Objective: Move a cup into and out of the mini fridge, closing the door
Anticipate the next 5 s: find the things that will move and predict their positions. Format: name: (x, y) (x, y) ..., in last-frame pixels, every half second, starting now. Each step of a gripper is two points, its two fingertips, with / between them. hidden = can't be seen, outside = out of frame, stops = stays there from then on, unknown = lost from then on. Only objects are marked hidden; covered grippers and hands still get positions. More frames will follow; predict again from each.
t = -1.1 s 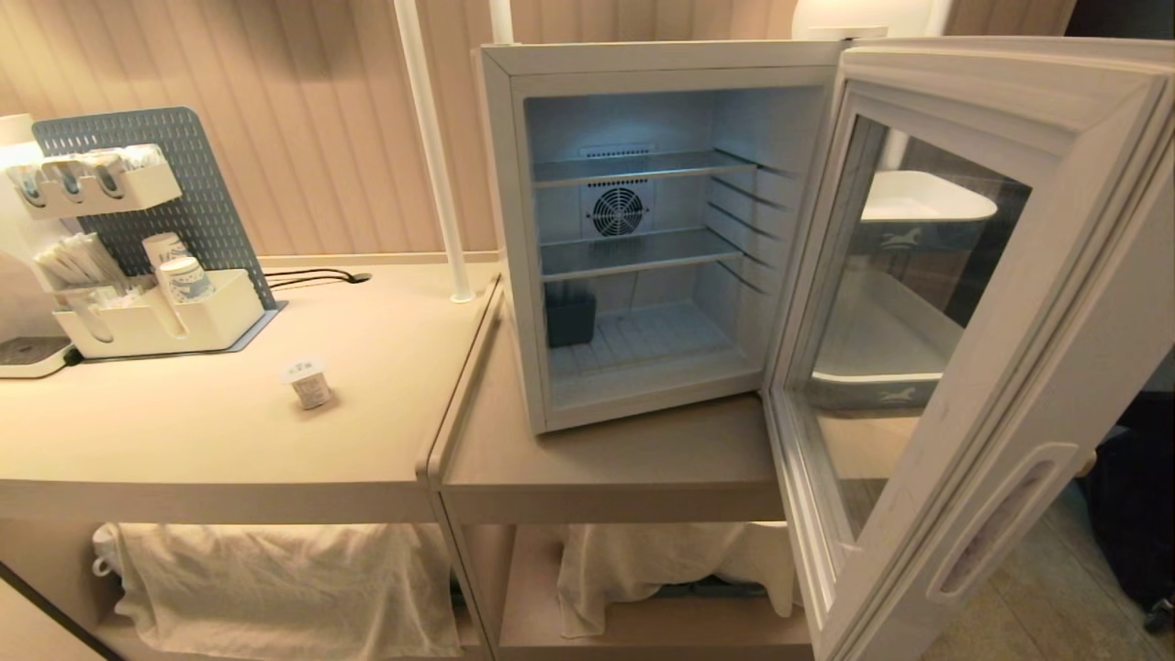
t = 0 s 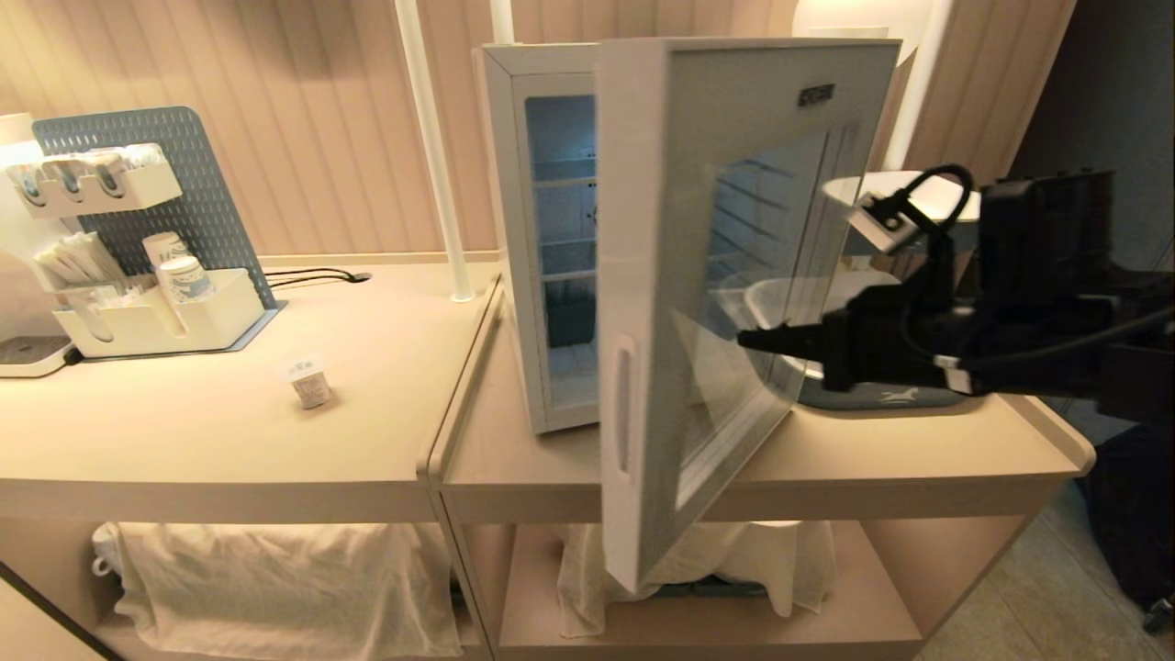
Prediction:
mini fridge door with glass window: (734, 285) (710, 269) (685, 253) (683, 253) (683, 253) (683, 253) (689, 255) (642, 257) (575, 260) (509, 262) (505, 263)
robot's right gripper: (742, 355)/(743, 355) (669, 326)/(671, 326) (772, 327)/(774, 327) outside outside outside outside stops

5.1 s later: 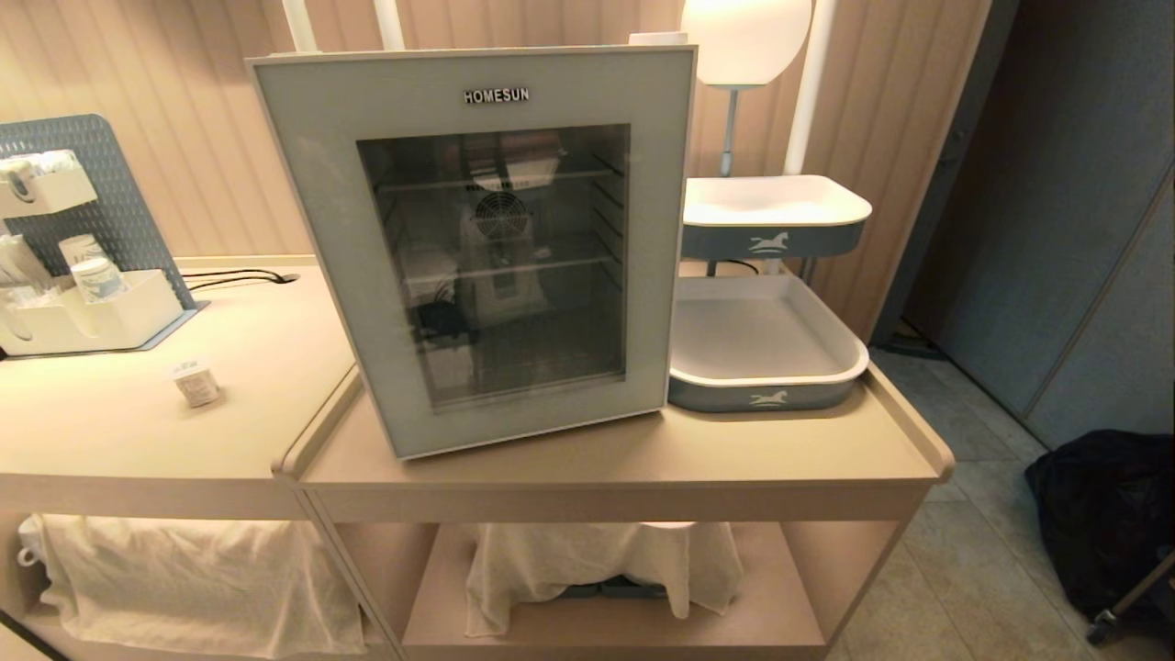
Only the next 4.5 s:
mini fridge door with glass window: (505, 263) (560, 259) (649, 256) (744, 253) (827, 253) (908, 254) (986, 256) (1060, 257) (1120, 262) (1160, 273)

